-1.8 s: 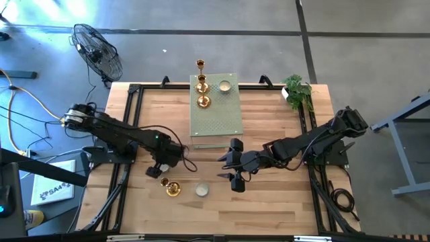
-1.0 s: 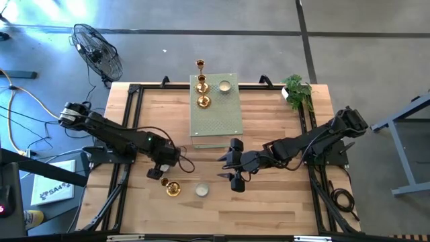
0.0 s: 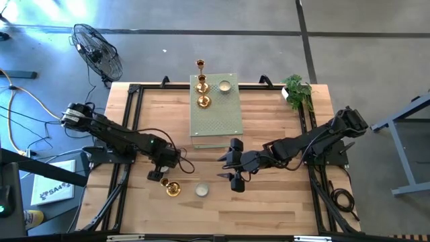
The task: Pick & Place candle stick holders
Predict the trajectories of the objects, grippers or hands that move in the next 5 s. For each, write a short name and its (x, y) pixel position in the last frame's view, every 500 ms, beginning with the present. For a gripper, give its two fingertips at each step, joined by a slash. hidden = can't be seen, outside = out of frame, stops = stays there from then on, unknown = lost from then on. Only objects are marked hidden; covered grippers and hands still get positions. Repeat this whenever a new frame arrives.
white tealight candle in glass cup: (165, 167) (165, 167) (165, 167) (165, 167) (165, 167) hidden hidden (174, 159) (176, 160) (181, 162) (185, 165)
robot's left gripper: (167, 161)/(162, 176) (167, 161)/(162, 176) (168, 160)/(162, 176) (169, 160)/(163, 175) (168, 161)/(164, 173) (168, 161)/(164, 172) (167, 154)/(163, 166) (175, 152)/(170, 165) (186, 155)/(179, 169) (190, 159)/(183, 172) (196, 161)/(188, 174)
robot's right gripper: (217, 175)/(218, 162) (217, 175)/(217, 162) (217, 175)/(217, 162) (217, 175)/(217, 162) (217, 175)/(217, 162) (217, 175)/(217, 162) (218, 180)/(217, 166) (222, 180)/(218, 167) (219, 172)/(217, 160) (204, 164)/(202, 157) (200, 169)/(198, 161)

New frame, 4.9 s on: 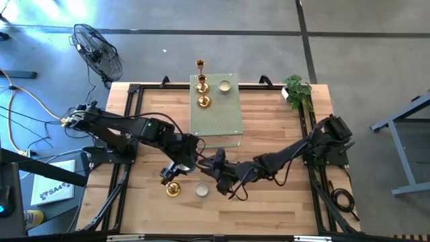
white tealight candle in glass cup: (185, 165) (187, 165) (190, 161) (201, 148) (212, 130) (217, 126) (221, 122) (223, 121) stops
robot's left gripper: (195, 161)/(187, 174) (200, 160)/(191, 173) (203, 155)/(195, 168) (212, 145)/(204, 158) (216, 128)/(211, 140) (223, 122)/(217, 134) (227, 117)/(221, 129) (229, 119)/(223, 130) (228, 118)/(222, 131) (230, 113)/(223, 128) (231, 112)/(224, 128)
robot's right gripper: (201, 170)/(198, 162) (199, 169)/(196, 160) (210, 155)/(211, 147) (226, 159)/(230, 152) (230, 163)/(236, 155) stops

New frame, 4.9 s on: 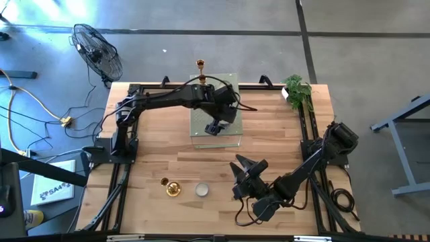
white tealight candle in glass cup: (224, 119) (224, 119) (224, 119) (224, 119) (224, 119) (224, 119) (224, 119) (224, 119) (223, 109) (222, 104) (222, 104)
robot's left gripper: (231, 113)/(224, 129) (229, 110)/(222, 127) (219, 117)/(213, 137) (202, 137)/(192, 157) (183, 135)/(178, 158) (172, 128)/(171, 150) (174, 133)/(172, 154) (175, 133)/(173, 155) stops
robot's right gripper: (231, 163)/(237, 155) (231, 164)/(237, 156) (234, 174)/(240, 166) (222, 189)/(222, 175) (212, 166)/(213, 153) (216, 152)/(216, 139) (217, 146)/(216, 135) (219, 140)/(220, 129) (221, 129)/(222, 118) (222, 120)/(224, 110) (222, 142)/(220, 130)

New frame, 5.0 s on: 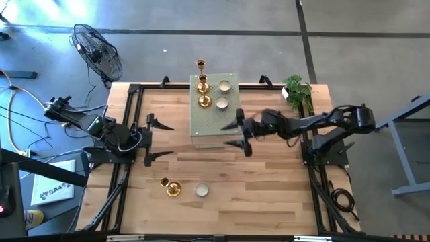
short brass candlestick holder: (171, 187) (171, 187) (171, 187) (171, 187) (171, 187) (171, 187) (171, 186) (173, 185) (174, 184) (178, 179) (183, 156)
robot's left gripper: (175, 130)/(174, 151) (175, 144)/(169, 164) (168, 157)/(162, 175) (163, 166)/(157, 182) (170, 173)/(166, 189) (173, 173)/(169, 189) (176, 176)/(170, 192) (176, 177)/(172, 188) (175, 182)/(174, 183) (181, 178)/(180, 178) (183, 160)/(183, 161)
robot's right gripper: (222, 142)/(220, 130) (226, 160)/(226, 146) stops

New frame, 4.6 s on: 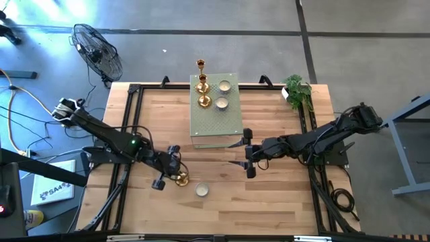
short brass candlestick holder: (179, 177) (184, 151) (192, 122) (198, 115) (199, 116) (200, 115) (201, 113) (203, 111) stops
robot's left gripper: (181, 175)/(181, 176) (183, 156)/(183, 156) (189, 122)/(189, 123) (200, 112)/(200, 113) (203, 113)/(202, 116) (203, 109)/(202, 111) (202, 109)/(202, 112) (200, 107)/(200, 110) (195, 104)/(195, 107) (187, 105)/(187, 108) (174, 128)/(172, 131)
robot's right gripper: (228, 161)/(227, 148) (228, 161)/(227, 148) (228, 162)/(227, 149) (229, 163)/(227, 150) (230, 163)/(228, 150) (230, 163)/(229, 151) (230, 163)/(229, 151) (231, 165)/(229, 152) (231, 167)/(229, 154) (232, 171)/(229, 158) (225, 175)/(223, 163)

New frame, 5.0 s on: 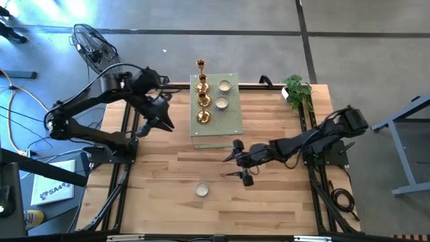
robot's left gripper: (174, 128)/(172, 131) (172, 133)/(171, 136) (170, 139)/(169, 142) (171, 140)/(170, 143) (172, 139)/(170, 142) (171, 142)/(169, 144) (173, 149)/(172, 151) stops
robot's right gripper: (225, 175)/(223, 163) (216, 179)/(213, 167) (208, 188)/(205, 176) (206, 192)/(202, 180) (203, 192)/(200, 180) (202, 195)/(200, 183) (201, 194)/(199, 183) (203, 195)/(201, 184) (201, 189)/(199, 178) (200, 191)/(197, 179) (201, 193)/(197, 182)

